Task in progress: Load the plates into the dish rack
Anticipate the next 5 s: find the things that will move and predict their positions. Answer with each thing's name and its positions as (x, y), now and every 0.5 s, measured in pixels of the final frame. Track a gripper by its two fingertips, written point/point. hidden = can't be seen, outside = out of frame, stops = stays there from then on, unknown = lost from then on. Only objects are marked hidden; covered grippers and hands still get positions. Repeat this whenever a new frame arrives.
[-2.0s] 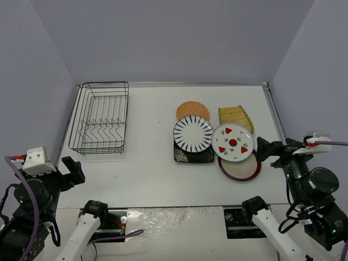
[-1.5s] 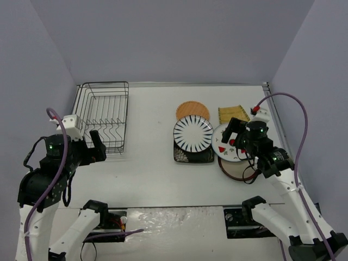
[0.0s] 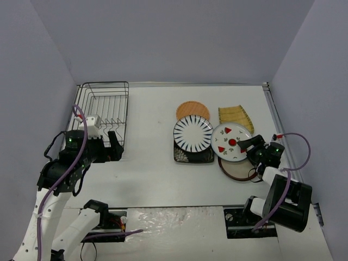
watermelon pattern plate: (232, 142) (229, 140) (230, 127) (217, 110) (206, 110) (201, 111) (199, 112) (176, 115) (102, 98) (79, 103) (80, 112)
robot's left gripper: (101, 149)/(123, 148) (103, 148)/(125, 147) (111, 146)/(131, 144) (135, 129)/(150, 122) (165, 115)/(177, 111) (182, 116)/(189, 113) (186, 113)/(187, 112) (163, 109)/(165, 109) (87, 97)/(90, 97) (68, 100)/(71, 101) (69, 108)/(72, 108)
robot's right gripper: (238, 143)/(244, 152) (242, 146)/(243, 147) (242, 141)/(243, 143) (233, 116)/(233, 118) (222, 114)/(222, 115) (218, 115)/(218, 116) (217, 115)/(218, 117) (216, 109)/(224, 115) (201, 118)/(213, 122) (193, 125)/(204, 127) (192, 127)/(204, 128)

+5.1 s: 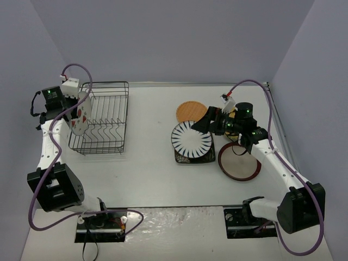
watermelon pattern plate: (80, 113) (83, 121) (80, 123) stops
blue striped white plate: (191, 139) (191, 139) (191, 139) (191, 139) (191, 139) (191, 139) (191, 139) (185, 136) (181, 136) stops
robot's left gripper: (70, 110)/(73, 111) (74, 120)/(76, 120) (64, 116)/(78, 115) (59, 118)/(80, 110) (136, 116)/(153, 113) (154, 126)/(171, 125) (155, 128)/(171, 127) (156, 133)/(172, 132) (161, 136)/(176, 134) (165, 141)/(175, 138) (167, 140)/(171, 138)
robot's right gripper: (192, 127)/(204, 128) (192, 127)/(204, 128) (195, 130)/(208, 132) (201, 136)/(215, 141) (202, 140)/(216, 145) (196, 144)/(209, 150) (196, 143)/(209, 151) (191, 138)/(204, 143) (187, 137)/(199, 142) (185, 138)/(197, 142) (183, 139)/(195, 142)

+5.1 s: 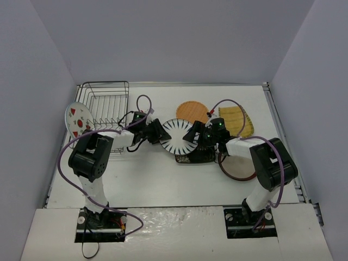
blue striped white plate: (179, 137) (180, 134) (174, 124) (150, 106) (92, 109) (84, 111) (87, 122) stops
robot's left gripper: (167, 140)/(170, 137) (168, 132)/(170, 131) (167, 128)/(168, 127) (136, 100)/(139, 100) (83, 104)/(86, 104) (75, 105)/(78, 105) (82, 117)/(84, 117) (72, 115)/(88, 115) (69, 109)/(91, 105) (115, 122)/(134, 120) (128, 136)/(146, 135)
robot's right gripper: (183, 139)/(195, 142) (185, 143)/(197, 146) (188, 139)/(200, 141) (200, 119)/(215, 118) (199, 126)/(214, 124) (198, 129)/(213, 127) (198, 130)/(213, 128) (198, 133)/(214, 132) (200, 136)/(216, 139) (208, 132)/(221, 138) (204, 140)/(215, 143)

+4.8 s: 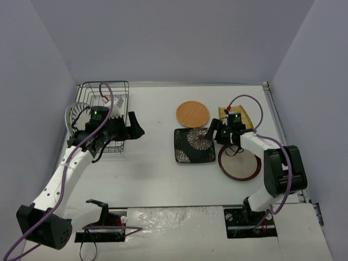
black floral square plate: (195, 146) (194, 146) (184, 150) (181, 150) (181, 147) (183, 141) (185, 135) (186, 132) (184, 130) (166, 125) (123, 98)
robot's left gripper: (125, 133)/(143, 132) (133, 142)/(150, 141) (138, 149)/(155, 147) (145, 157)/(160, 151) (149, 158)/(163, 149) (156, 157)/(169, 146) (166, 145)/(174, 137) (170, 141)/(175, 137) (172, 133)/(173, 132) (161, 132)/(163, 132) (101, 97)/(104, 97)
robot's right gripper: (205, 138)/(217, 142) (201, 141)/(210, 142) (197, 146)/(199, 146) (196, 146)/(197, 146) (198, 145)/(199, 146) (199, 142)/(199, 144) (201, 139)/(201, 140) (201, 138)/(202, 140) (201, 137)/(202, 139) (199, 131)/(207, 143) (201, 130)/(214, 139)

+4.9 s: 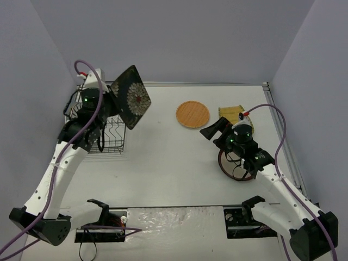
black floral square plate: (130, 97) (95, 100) (95, 107) (95, 114) (95, 118) stops
red-rimmed beige plate: (239, 161) (239, 161) (239, 161) (239, 161) (239, 161) (239, 161) (239, 161) (239, 161) (237, 158) (213, 149) (196, 143)
robot's left gripper: (116, 101)/(118, 100) (82, 103)/(84, 103) (77, 107)/(79, 106) (84, 117)/(86, 116) (79, 123)/(87, 121) (75, 128)/(94, 122) (84, 118)/(106, 112) (101, 128)/(123, 127) (106, 129)/(127, 128) (108, 130)/(129, 129) (114, 131)/(134, 129)
robot's right gripper: (201, 131)/(214, 140) (203, 131)/(216, 139) (203, 133)/(216, 140) (204, 133)/(217, 140) (205, 135)/(218, 142) (207, 137)/(220, 145) (229, 145)/(246, 156) (253, 154)/(267, 170) (243, 154)/(257, 168) (217, 148)/(231, 159) (196, 147)/(210, 155)

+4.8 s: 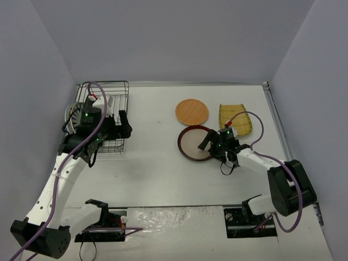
red-rimmed beige plate: (197, 143) (195, 142) (192, 141) (190, 140) (188, 142) (188, 146) (187, 144) (188, 145) (189, 144) (189, 144) (176, 136)
robot's left gripper: (111, 130)/(131, 129) (122, 136)/(141, 135) (132, 141)/(150, 139) (144, 148)/(162, 146) (156, 156)/(173, 150) (160, 157)/(176, 149) (164, 159)/(178, 149) (168, 157)/(180, 147) (176, 150)/(179, 146) (178, 146)/(180, 144) (167, 136)/(170, 135)
robot's right gripper: (199, 148)/(213, 156) (200, 147)/(210, 155) (204, 145)/(210, 151) (206, 146)/(208, 148) (203, 151)/(204, 152) (202, 155)/(202, 156) (199, 153)/(200, 155) (199, 155)/(200, 157) (200, 156)/(200, 157) (201, 152)/(204, 160) (206, 140)/(217, 154)

